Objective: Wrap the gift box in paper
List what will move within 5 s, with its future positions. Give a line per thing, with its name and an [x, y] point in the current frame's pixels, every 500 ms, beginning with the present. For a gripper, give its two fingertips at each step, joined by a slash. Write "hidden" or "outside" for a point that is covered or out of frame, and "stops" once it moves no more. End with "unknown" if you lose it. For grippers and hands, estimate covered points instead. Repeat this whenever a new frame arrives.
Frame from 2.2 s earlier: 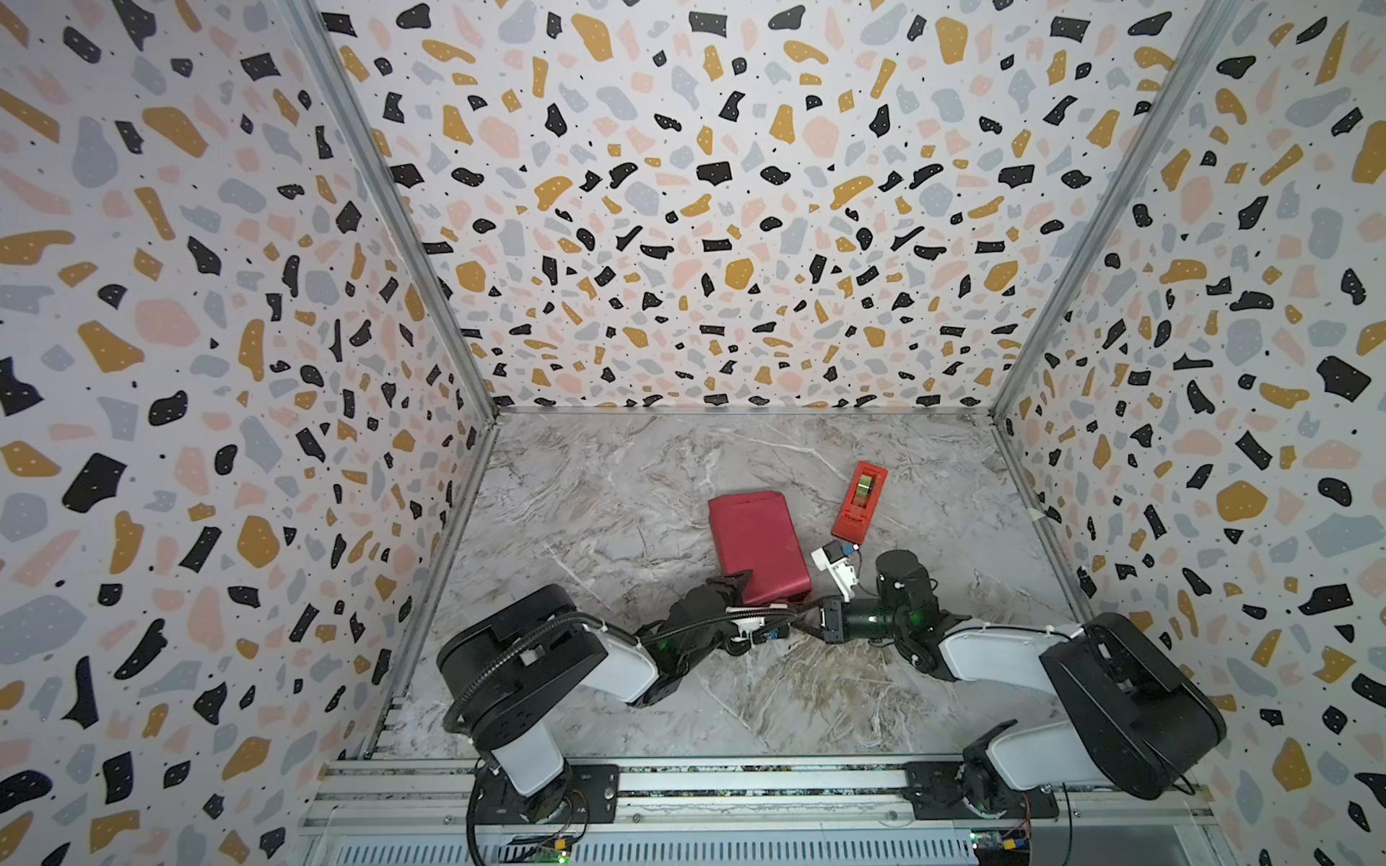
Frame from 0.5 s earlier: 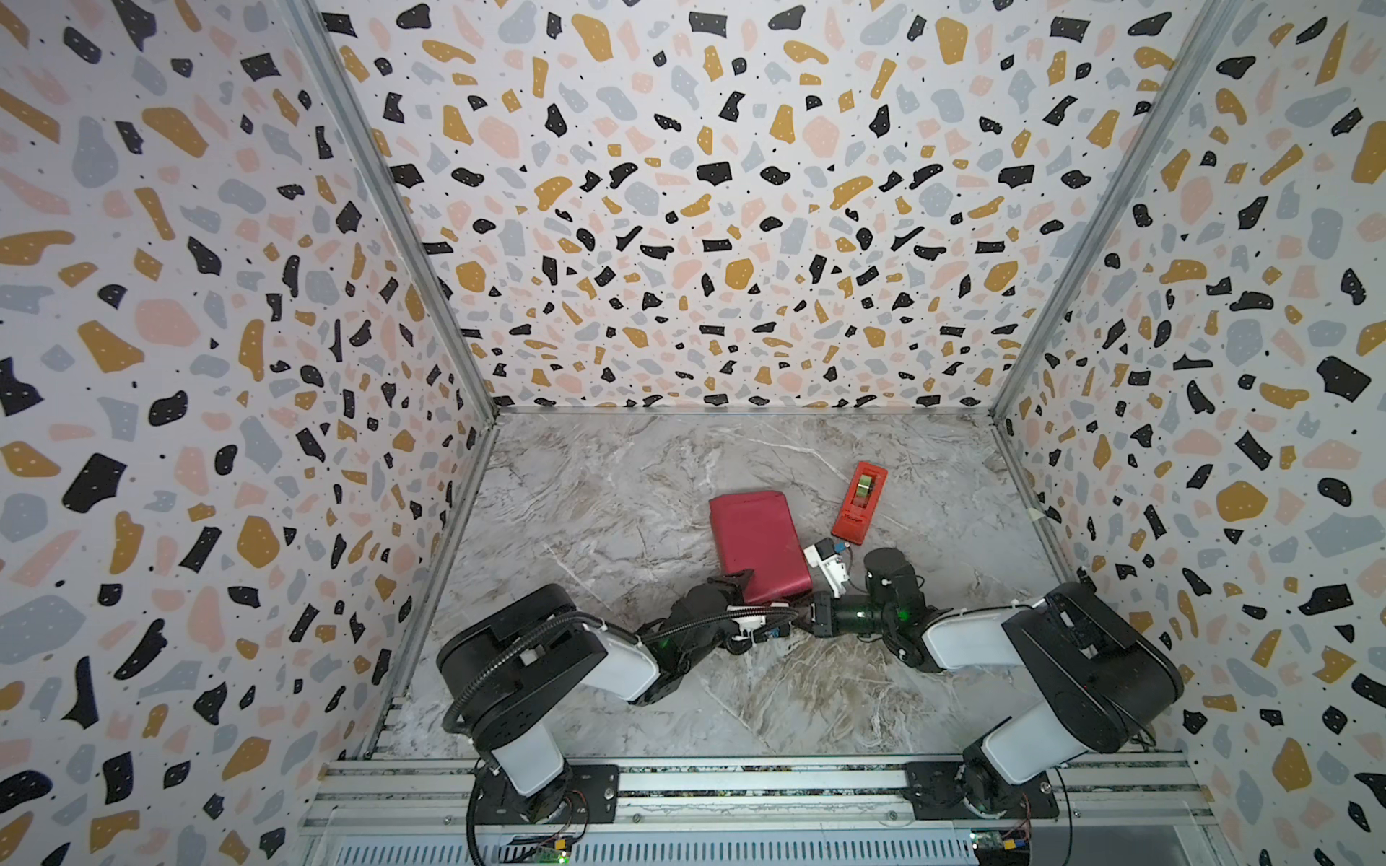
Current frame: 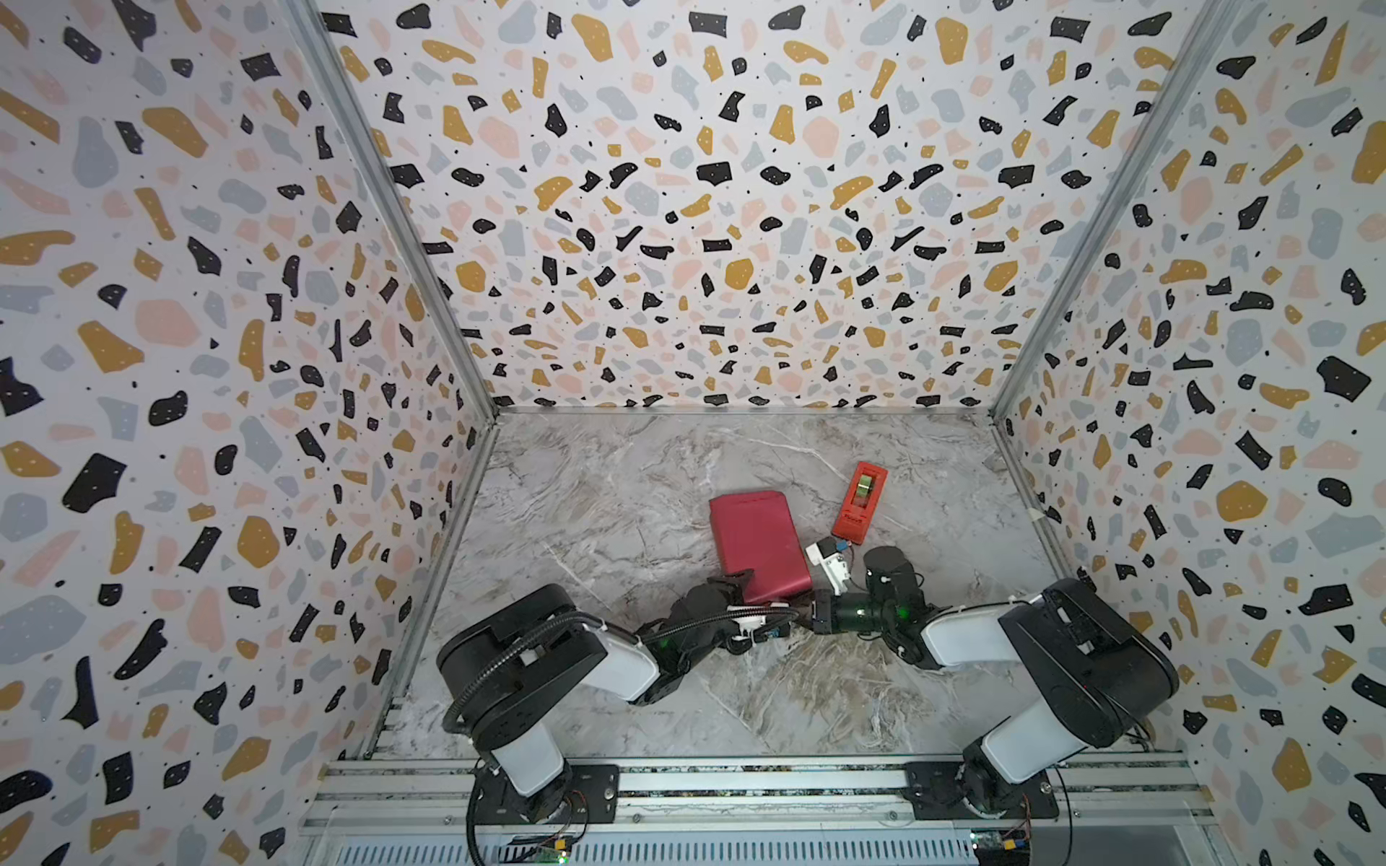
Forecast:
left gripper: [754, 572]/[765, 604] [754, 572]/[765, 604] [754, 572]/[765, 604] [754, 572]/[765, 604] [754, 572]/[765, 604] [754, 572]/[765, 604] [753, 571]/[765, 604] [751, 569]/[765, 604] [755, 568]/[754, 585] [760, 565]/[735, 552] [749, 561]/[736, 577]

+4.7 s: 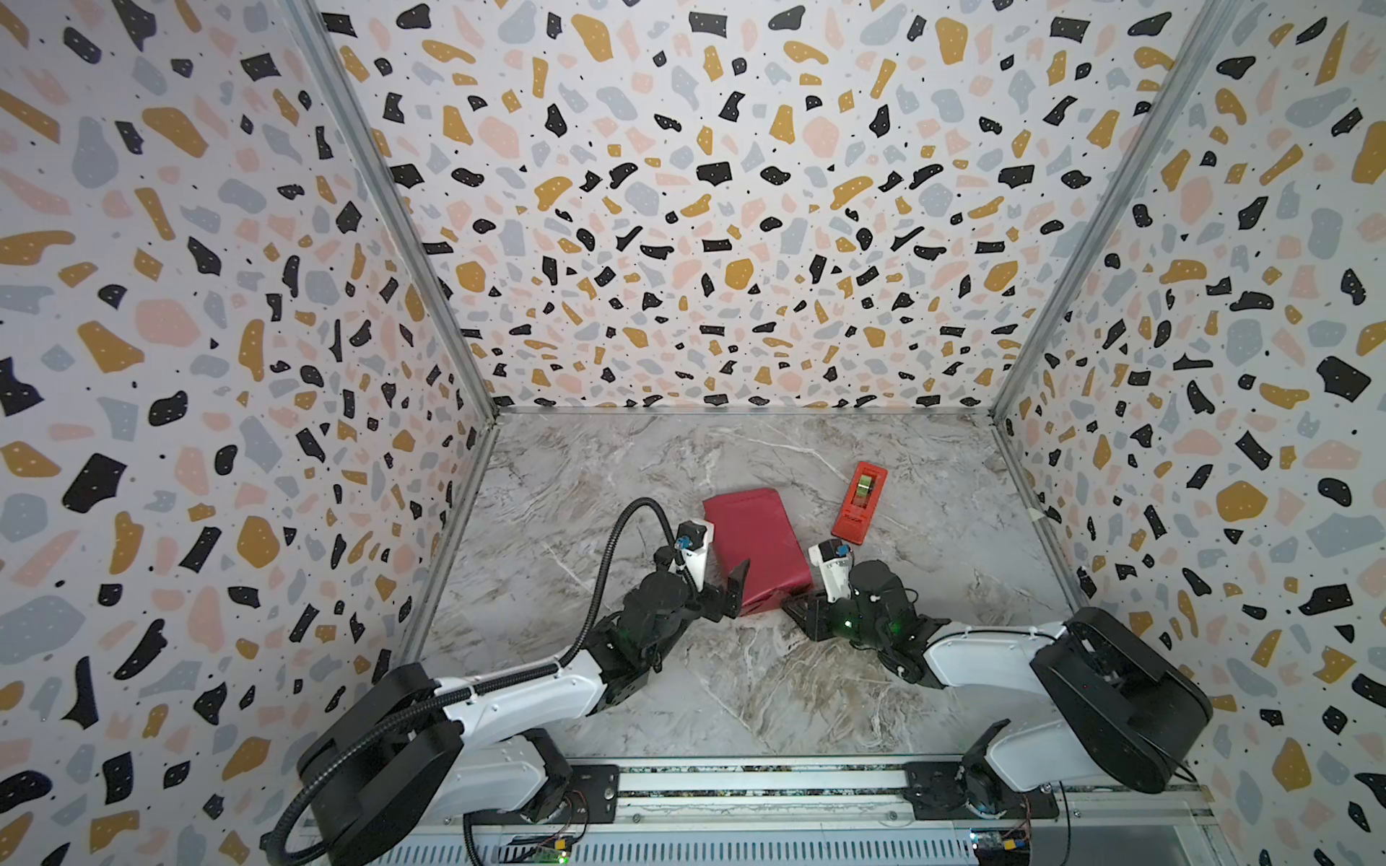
gift box wrapped in red paper: [756, 546] [755, 546] [754, 546] [754, 546] [754, 546] [754, 546] [756, 551] [761, 568] [763, 588] [765, 580] [770, 562]
left gripper: [749, 561]/[732, 572] [749, 562]/[738, 581] [749, 563]/[745, 591] [758, 570]/[753, 597] [763, 573]/[758, 601] [759, 563]/[754, 593] [754, 556]/[748, 585] [756, 563]/[747, 591] [750, 571]/[741, 598] [761, 553]/[752, 582] [767, 526]/[756, 560]
right gripper: [782, 600]/[790, 615] [788, 576]/[800, 598] [795, 552]/[810, 580] [787, 564]/[798, 590] [783, 570]/[796, 595] [784, 566]/[802, 590] [790, 558]/[811, 580] [786, 568]/[810, 588] [790, 576]/[813, 597] [775, 562]/[799, 582] [784, 541]/[810, 566]

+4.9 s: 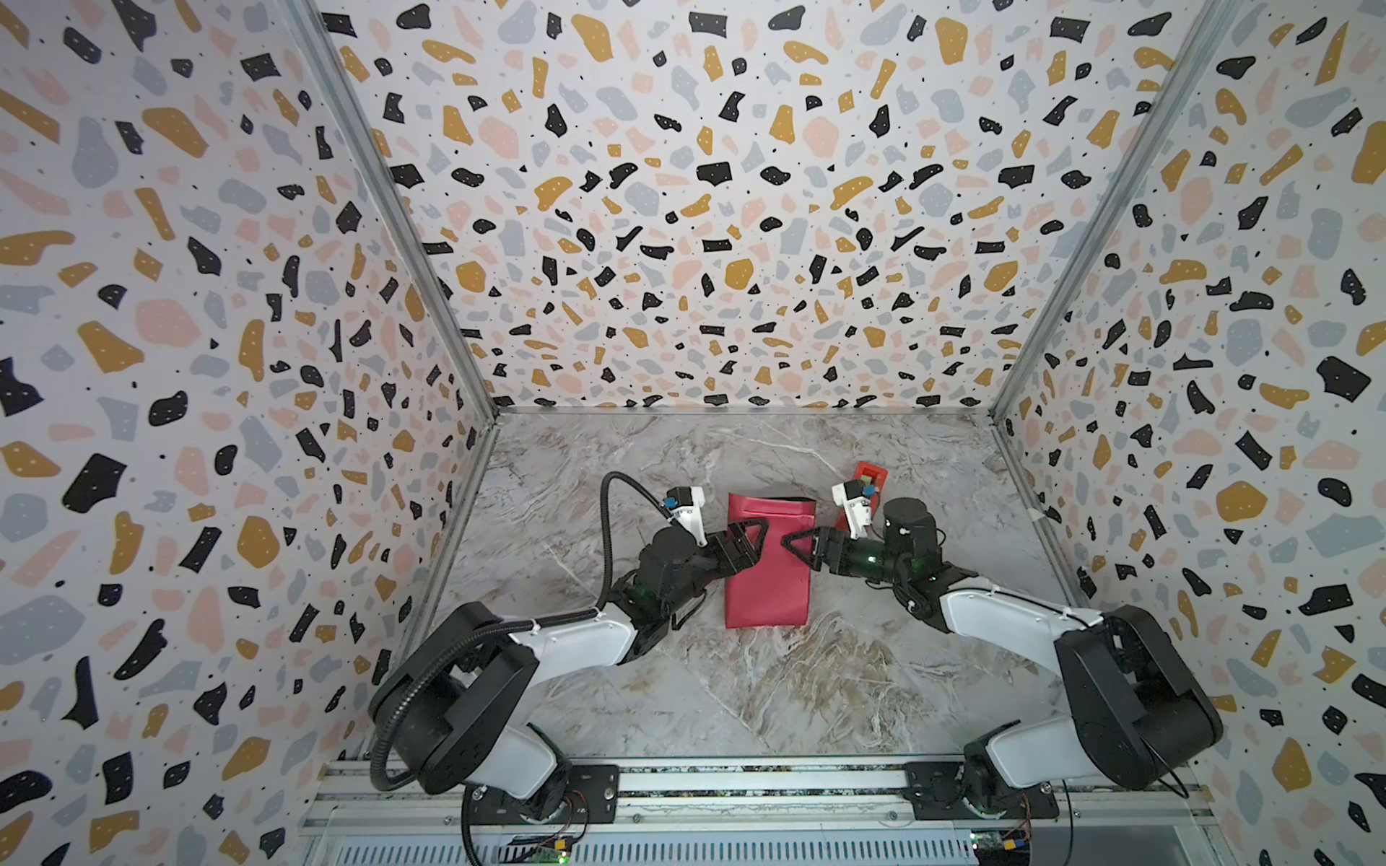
left gripper: [767, 522]/[756, 556] [767, 541]/[756, 576] [773, 569]/[762, 604] [765, 562]/[759, 598] [757, 555]/[754, 591] [751, 547]/[750, 583] stops
right gripper: [782, 539]/[808, 563] [793, 550]/[816, 578] [797, 563]/[819, 595] [798, 557]/[819, 592] [801, 551]/[819, 588] [808, 547]/[820, 586] [809, 544]/[819, 584] [809, 539]/[819, 580] stops

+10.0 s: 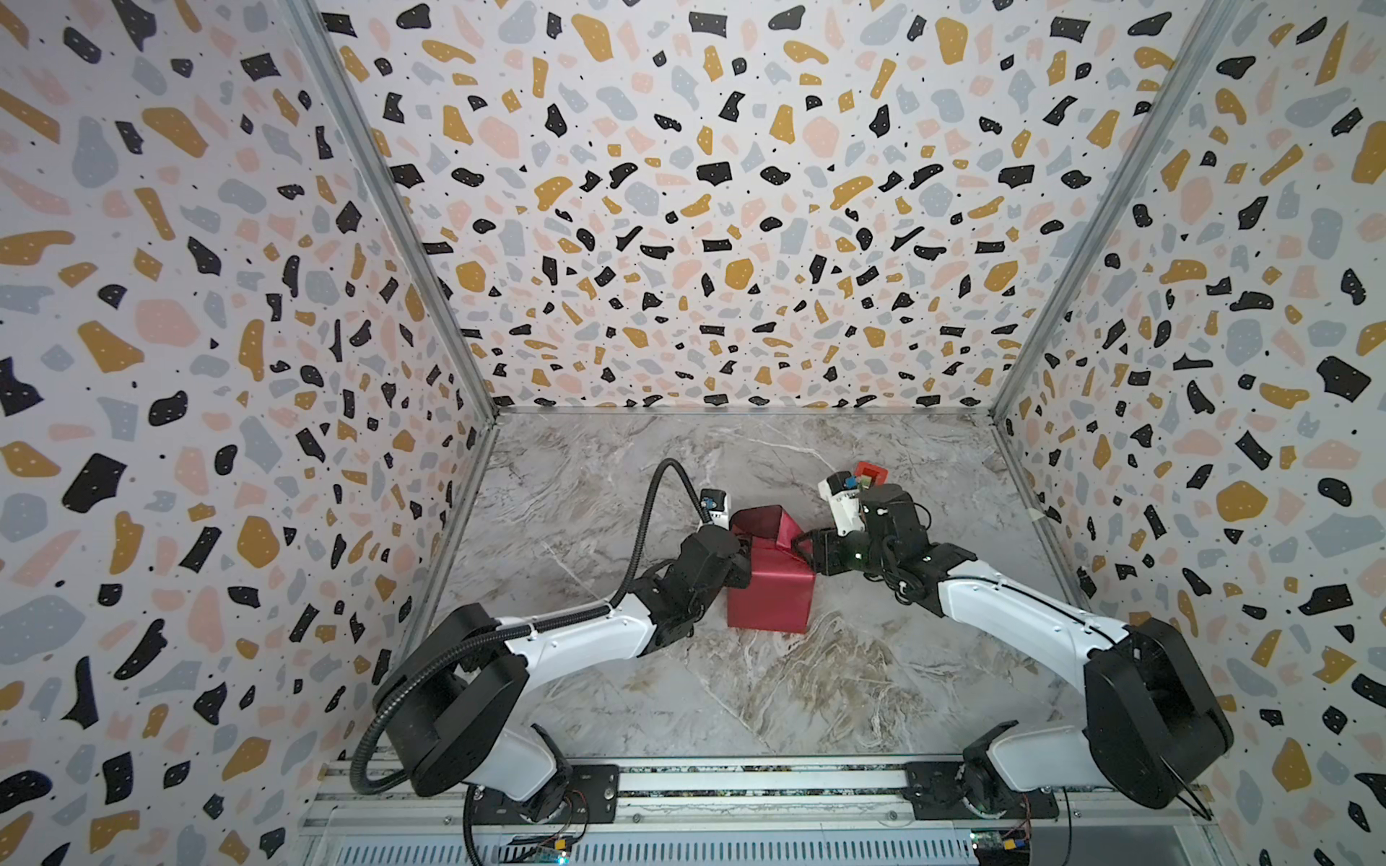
left gripper: [749, 546]/[749, 582] [749, 546]/[749, 582] [754, 541]/[751, 580] [723, 524]/[719, 567] [725, 544]/[721, 581] [737, 547]/[732, 582] [743, 545]/[738, 579] [750, 543]/[741, 576] stops

